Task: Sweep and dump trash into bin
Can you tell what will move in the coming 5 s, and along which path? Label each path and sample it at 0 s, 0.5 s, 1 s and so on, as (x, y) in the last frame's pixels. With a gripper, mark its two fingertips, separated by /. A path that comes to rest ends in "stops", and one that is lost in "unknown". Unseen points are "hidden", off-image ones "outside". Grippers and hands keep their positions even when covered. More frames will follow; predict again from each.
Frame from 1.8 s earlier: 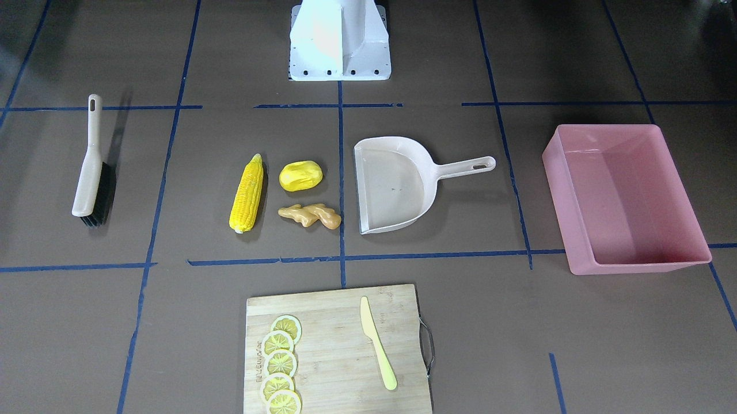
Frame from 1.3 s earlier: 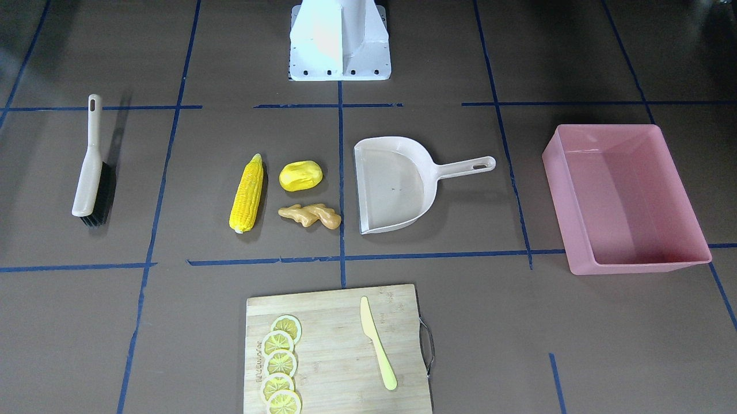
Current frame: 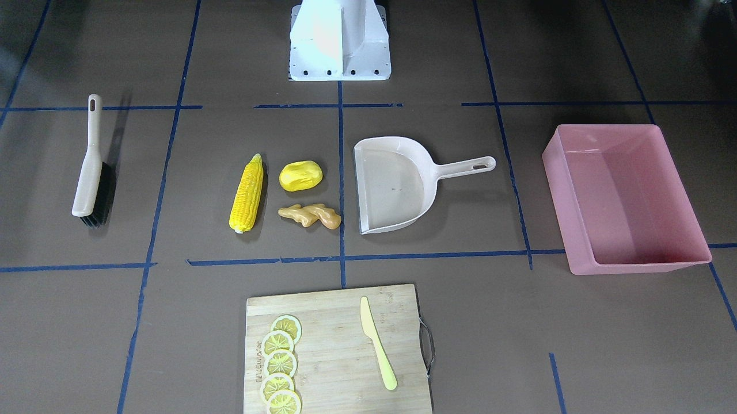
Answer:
robot's left gripper: outside outside outside outside outside outside outside outside (695, 157)/(650, 134) (605, 160)/(566, 128) (523, 150)/(499, 113)
robot's right gripper: outside outside (56, 140)/(14, 141) (108, 135)/(67, 135) (123, 135)/(84, 134) (122, 136)/(86, 135) (109, 137)/(98, 137) (106, 135)/(95, 134) (106, 133)/(94, 133) (107, 130)/(96, 130) (111, 128)/(100, 128)

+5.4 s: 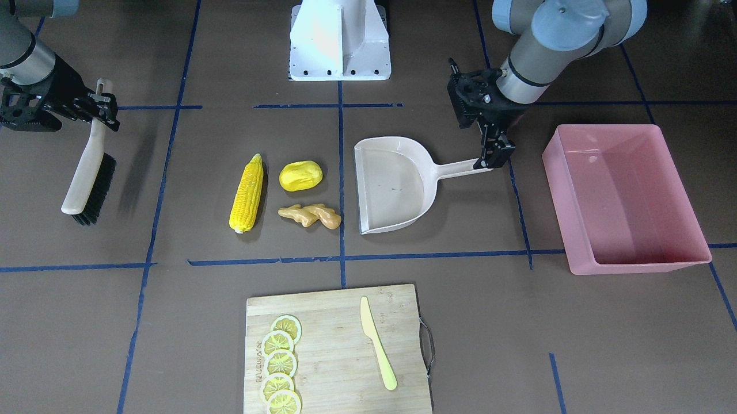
white brush with black bristles: (91, 168) (94, 167) (97, 167) (102, 166) (107, 166) (128, 165) (161, 165) (176, 164) (188, 163) (206, 167) (228, 173)
robot's left gripper: (477, 167)/(464, 130) (468, 183)/(460, 149) (467, 193)/(459, 159) (463, 188)/(455, 154) (460, 183)/(455, 163) stops
robot's right gripper: (119, 127)/(108, 127) (124, 127)/(112, 127) (125, 127)/(114, 127) (125, 127)/(114, 127) (128, 126)/(117, 126) (149, 127)/(138, 127) (181, 125)/(168, 125) (204, 118)/(191, 117) (206, 118)/(193, 116) (217, 125)/(205, 124) (233, 131)/(221, 130)

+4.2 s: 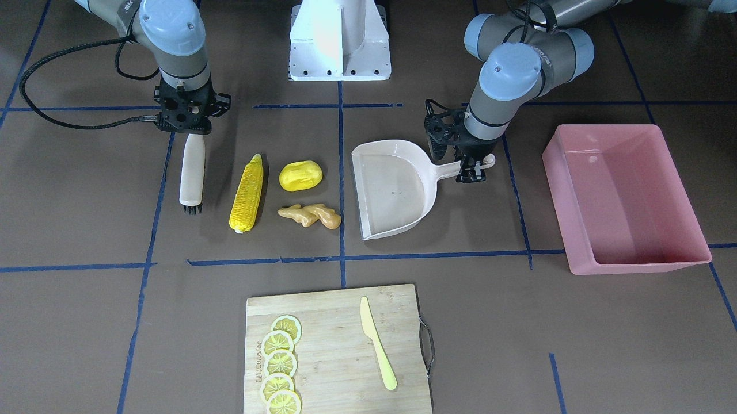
white brush with black bristles: (192, 162) (214, 169) (236, 176) (262, 179) (293, 179) (323, 178) (342, 173) (354, 172) stops
white dustpan: (402, 186) (401, 186) (400, 185) (399, 186) (399, 187) (398, 187) (398, 187) (398, 187) (396, 186) (391, 183) (386, 180)
yellow corn cob: (246, 195) (255, 196) (263, 196) (282, 196) (312, 195) (342, 193) (364, 188) (376, 185) (380, 184) (375, 180) (369, 175)
yellow potato: (301, 176) (301, 176) (301, 176) (312, 174) (336, 170) (360, 166) (377, 166) (385, 165) (389, 164) (385, 162) (380, 159)
tan ginger root: (311, 215) (311, 215) (312, 215) (322, 216) (343, 218) (364, 220) (392, 213) (404, 209) (405, 206) (400, 202) (394, 199)
robot's left gripper: (459, 181)/(456, 169) (457, 181)/(453, 168) (456, 180)/(453, 168) (457, 180)/(453, 168) (456, 180)/(452, 168) (455, 182)/(452, 170) (455, 182)/(451, 170) (455, 182)/(451, 170) (453, 181)/(450, 169) (449, 179)/(446, 167) (440, 180)/(438, 168)
robot's right gripper: (207, 118)/(195, 117) (224, 128)/(212, 127) (242, 135)/(230, 134) (272, 139)/(261, 138) (301, 138)/(291, 138) (325, 140)/(314, 140) (340, 136)/(330, 136) (356, 133)/(345, 134) stops

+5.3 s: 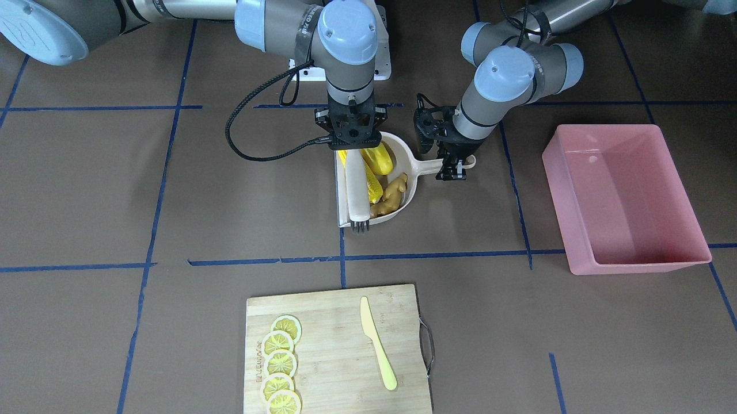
white brush with black bristles: (357, 175) (285, 171) (212, 167) (140, 162) (80, 166) (57, 170) (44, 172) (48, 172) stops
white dustpan: (383, 178) (386, 173) (389, 168) (392, 164) (436, 160) (519, 154) (604, 146) (652, 142) (687, 148) (711, 161) (729, 169)
yellow corn cob: (365, 173) (365, 167) (364, 161) (364, 156) (408, 150) (492, 144) (578, 139) (625, 135) (660, 143) (684, 157) (692, 172)
yellow potato: (378, 158) (380, 152) (381, 146) (383, 141) (430, 135) (512, 128) (595, 121) (640, 118) (675, 124) (701, 137) (718, 145)
tan ginger root: (390, 197) (393, 194) (396, 192) (398, 190) (448, 189) (536, 183) (625, 176) (672, 170) (698, 170) hidden hidden
robot's left gripper: (439, 179)/(436, 167) (432, 172)/(430, 160) (432, 169)/(430, 157) (450, 170)/(447, 156) (498, 162)/(493, 147) (592, 150)/(584, 135) (665, 141)/(654, 127) (707, 132)/(696, 120) outside outside outside
robot's right gripper: (359, 134)/(348, 135) (330, 122)/(317, 123) (238, 111)/(224, 111) (164, 114)/(150, 113) (98, 122)/(82, 121) (74, 126)/(60, 126) (71, 133)/(58, 133) (76, 133)/(64, 132) stops

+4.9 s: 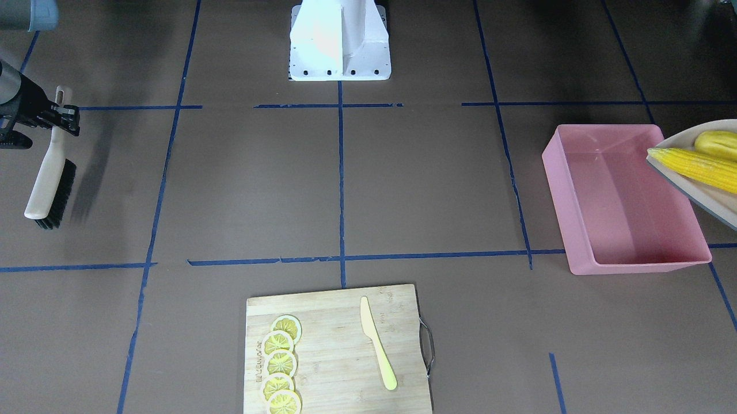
white brush with black bristles: (51, 171) (57, 169) (63, 167) (69, 165) (73, 164) (73, 164) (80, 164) (87, 164) stops
white dustpan: (729, 170) (729, 164) (730, 157) (731, 152) (735, 153) (736, 156) (736, 156) (736, 156) (709, 143) (672, 126) (624, 117)
yellow corn cob: (702, 168) (662, 186) (621, 203) (588, 217) stops
yellow potato: (721, 146) (710, 142) (699, 137) (690, 134) (687, 145) (631, 201) (634, 214) (638, 226) stops
tan ginger root: hidden hidden hidden (595, 184) (592, 181) (583, 173) stops
robot's left gripper: outside outside outside outside outside outside outside outside outside outside (693, 93)/(679, 82)
robot's right gripper: (80, 132)/(67, 131) (78, 134)/(66, 133) (83, 132)/(71, 131) (92, 127)/(80, 127) (94, 126)/(83, 125) (95, 126)/(84, 125) (106, 125)/(71, 124) (109, 122)/(68, 122) (94, 123)/(52, 123) (67, 124)/(23, 123) (31, 129)/outside

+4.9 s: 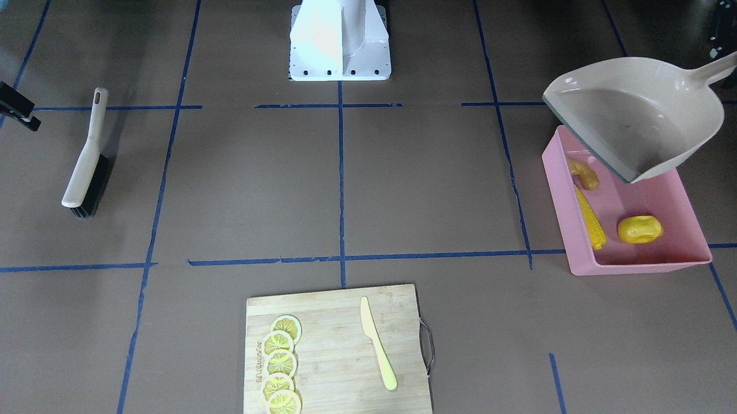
white dustpan: (644, 113) (566, 130) (488, 148) (423, 164) (408, 173) (405, 174) stops
robot's left gripper: (722, 88)/(707, 77) (597, 116)/(588, 102) (516, 148)/(512, 134) (483, 169)/(481, 156) (465, 175)/(463, 162) (457, 176)/(456, 163) (451, 189)/(448, 164) (464, 193)/(457, 157) (516, 184)/(494, 149) (647, 188)/(597, 165) (722, 188)/(670, 176)
robot's right gripper: (39, 128)/outside outside outside outside stops

